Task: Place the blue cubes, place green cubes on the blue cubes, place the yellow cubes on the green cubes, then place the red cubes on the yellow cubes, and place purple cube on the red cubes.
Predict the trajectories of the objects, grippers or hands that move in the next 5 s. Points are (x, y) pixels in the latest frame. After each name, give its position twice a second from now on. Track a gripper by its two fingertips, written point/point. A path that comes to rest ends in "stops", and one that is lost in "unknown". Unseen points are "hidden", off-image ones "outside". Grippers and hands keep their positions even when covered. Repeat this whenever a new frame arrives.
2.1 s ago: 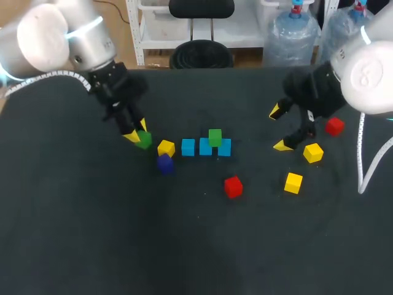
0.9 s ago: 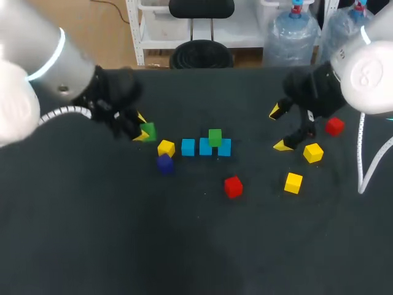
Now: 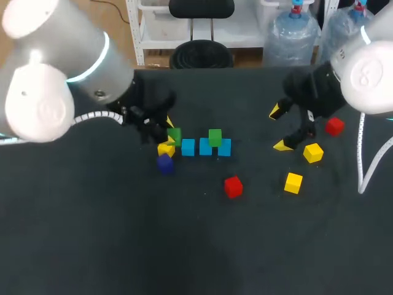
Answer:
green cube: (174, 137) (182, 137) (189, 136) (195, 135) (196, 135) stops
robot's left gripper: (170, 129)/(170, 140) (178, 130)/(178, 140) (186, 129)/(186, 138) (192, 127)/(192, 136) (193, 129)/(193, 138) stops

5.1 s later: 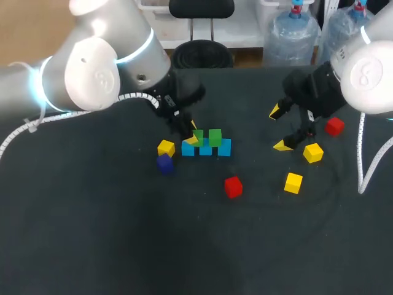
robot's left gripper: (193, 132)/(194, 140) (193, 132)/(193, 141) (193, 129)/(194, 145) (193, 126)/(194, 145) (189, 120)/(192, 145) (180, 121)/(183, 146) (171, 126)/(171, 153) (157, 125)/(156, 152) (139, 126)/(139, 154) (131, 128)/(132, 157) (131, 128)/(132, 157)
robot's right gripper: (277, 147)/(274, 118) (277, 147)/(274, 118) (277, 147)/(274, 118) (277, 147)/(274, 118) (277, 147)/(274, 118) (277, 147)/(274, 118) (277, 147)/(274, 118) (277, 147)/(274, 118) (277, 147)/(274, 118) (277, 147)/(274, 118) (281, 154)/(282, 124)

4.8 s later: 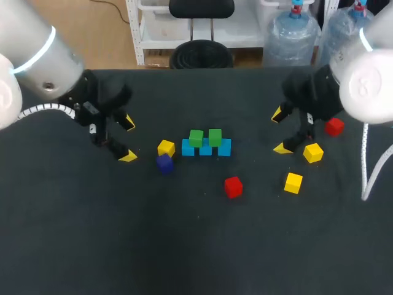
yellow cube: (294, 183) (294, 183) (294, 183) (294, 183) (294, 183) (294, 183) (294, 183) (294, 183) (294, 183) (294, 183) (289, 175)
robot's right gripper: (278, 150)/(276, 121) (289, 163)/(292, 133) (300, 180)/(304, 150) (302, 186)/(306, 160) (300, 186)/(303, 162) (296, 184)/(298, 159) (297, 184)/(299, 159) (297, 184)/(299, 159) (301, 187)/(304, 162) (299, 195)/(303, 170) (298, 191)/(301, 177)

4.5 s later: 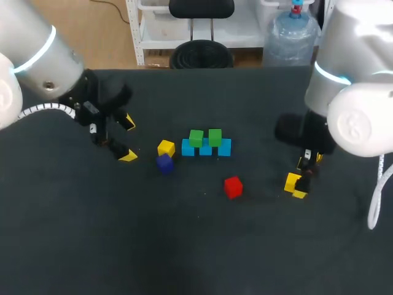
yellow cube: (294, 183) (289, 175) (284, 168) (279, 160) (271, 154) (268, 152) (260, 148) (249, 143) (236, 137) (224, 131) (215, 129)
robot's right gripper: (299, 195)/(303, 170) (298, 191)/(301, 177) (296, 185)/(297, 176) (286, 165)/(285, 156) (276, 158)/(274, 149) (276, 156)/(274, 147) (273, 153)/(272, 143) (256, 146)/(255, 136) (239, 134)/(238, 124) (227, 133)/(227, 123) (222, 133)/(222, 124)

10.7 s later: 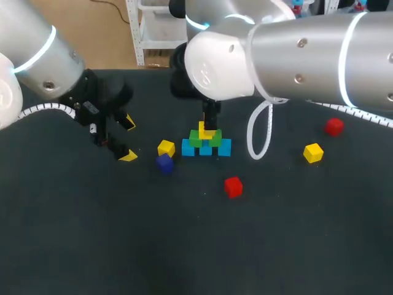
robot's right gripper: (210, 134)/(209, 123) (210, 134)/(209, 123) (209, 133)/(208, 122) (210, 130)/(209, 119) (224, 124)/(224, 113) (253, 136)/(254, 120) (278, 151)/(290, 124) (292, 159)/(313, 137) (301, 162)/(328, 143) (308, 162)/(336, 147) (310, 160)/(331, 149)

